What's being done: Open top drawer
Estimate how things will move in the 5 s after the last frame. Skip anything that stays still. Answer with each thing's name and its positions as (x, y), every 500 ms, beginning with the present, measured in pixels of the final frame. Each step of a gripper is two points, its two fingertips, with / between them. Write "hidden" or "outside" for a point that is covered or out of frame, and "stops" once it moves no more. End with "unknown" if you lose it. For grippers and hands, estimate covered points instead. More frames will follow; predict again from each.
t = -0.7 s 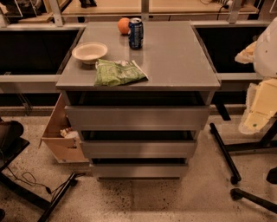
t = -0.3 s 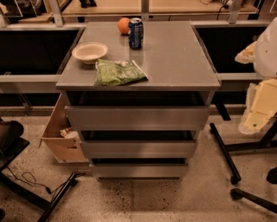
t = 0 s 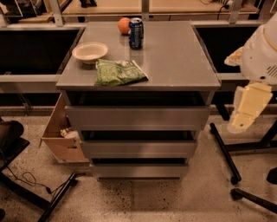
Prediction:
gray top drawer: (138, 111) (138, 111) (138, 111) (138, 111) (138, 112) (138, 113) (138, 114) (138, 121) (138, 129) (138, 136) (138, 142)
robot gripper with yellow fingers: (226, 62)/(234, 130) (206, 73)/(212, 132) (194, 82)/(198, 135) (186, 91)/(189, 138) (183, 97)/(185, 137) (182, 101)/(183, 135) (180, 105)/(180, 132) (186, 121)/(187, 142) (193, 136)/(193, 153) (197, 148)/(198, 160) (198, 153)/(200, 160)

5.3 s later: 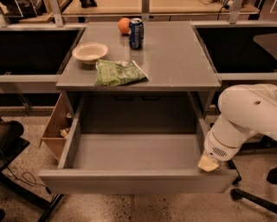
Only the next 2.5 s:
gray top drawer: (138, 145) (138, 145) (138, 145) (138, 145) (138, 150) (138, 154)
robot gripper with yellow fingers: (200, 161)/(203, 168) (202, 161)/(204, 168) (202, 161)/(204, 168) (201, 161)/(203, 169) (200, 154)/(200, 179) (200, 147)/(198, 189)

